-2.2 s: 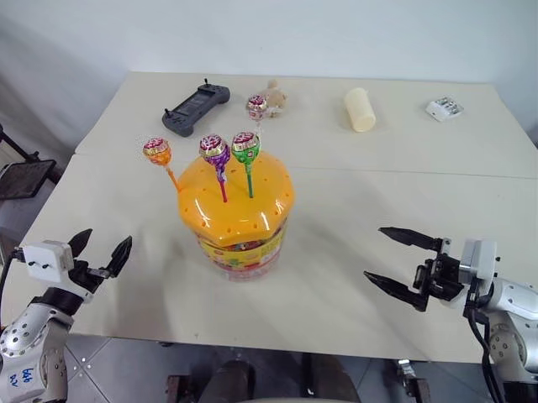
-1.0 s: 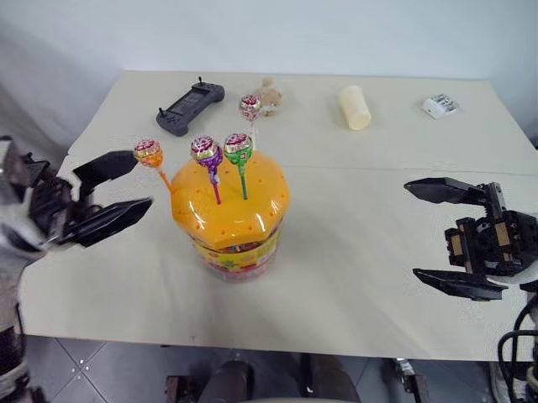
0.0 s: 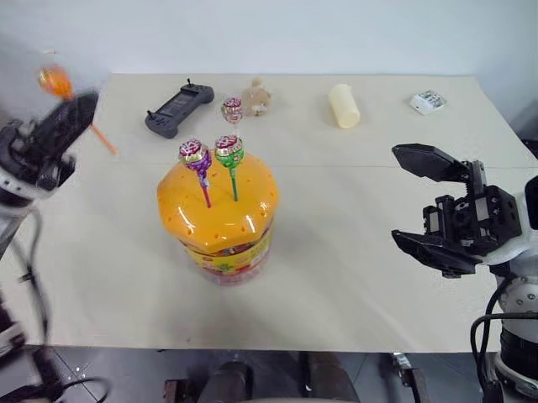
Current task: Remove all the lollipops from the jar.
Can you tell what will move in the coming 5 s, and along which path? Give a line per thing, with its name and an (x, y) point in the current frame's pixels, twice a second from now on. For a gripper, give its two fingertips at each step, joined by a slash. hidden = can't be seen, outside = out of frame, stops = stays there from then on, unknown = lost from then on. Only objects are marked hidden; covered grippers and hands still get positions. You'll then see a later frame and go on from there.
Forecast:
orange lollipop: (70, 101) (80, 227) (85, 287) (82, 293) stops
green lollipop: (230, 163) (232, 163) (240, 162) (232, 163) (227, 164) (227, 165) (272, 122) (369, 99) (382, 164) (388, 214) (372, 208)
left gripper: (95, 92)/(97, 96) (82, 215)/(91, 220) (66, 239)/(80, 251) (91, 174)/(104, 211) (103, 169)/(115, 214) (108, 174)/(119, 219) (111, 168)/(120, 216) (118, 171)/(127, 224) (113, 175)/(122, 229) (105, 177)/(115, 230) (90, 173)/(103, 219)
right gripper: (392, 149)/(392, 232) (353, 156)/(356, 225) (310, 153)/(314, 212) (256, 160)/(257, 196) (241, 172)/(241, 193) (228, 181)/(229, 195) (248, 143)/(249, 154) (349, 118)/(346, 124) (381, 160)/(375, 176) (381, 177)/(373, 202) (257, 109)/(251, 139)

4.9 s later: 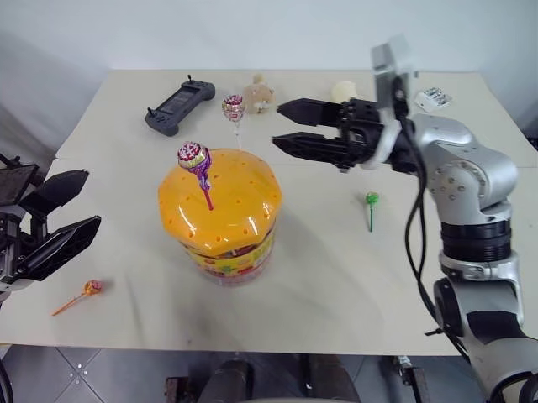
green lollipop: (372, 208) (377, 209) (380, 209) (381, 208) (387, 210) (389, 211) (389, 212) (382, 209) stops
pale pink lollipop: (235, 120) (230, 121) (304, 156) (428, 215) (453, 231) (452, 231) hidden hidden (453, 233) (446, 229) (448, 231)
purple lollipop: (198, 170) (189, 175) (185, 176) (183, 171) (194, 167) (197, 167) (199, 167) (221, 165) (382, 141) (464, 187) (475, 232)
left gripper: (88, 171)/(101, 217) (94, 174)/(108, 220) (112, 181)/(122, 233) (141, 195)/(143, 254) (142, 195)/(143, 254) (130, 193)/(134, 245) (126, 198)/(133, 248) (129, 205)/(137, 256) (149, 198)/(153, 257) (149, 193)/(154, 251) (131, 193)/(143, 240)
right gripper: (277, 109)/(272, 139) (224, 116)/(220, 132) (291, 155)/(288, 161) (418, 211)/(414, 216) (446, 193)/(437, 211) (362, 148)/(363, 201) (225, 156)/(246, 221) (217, 162)/(222, 198) (376, 142)/(376, 156) (461, 173)/(454, 184) (482, 179)/(459, 211)

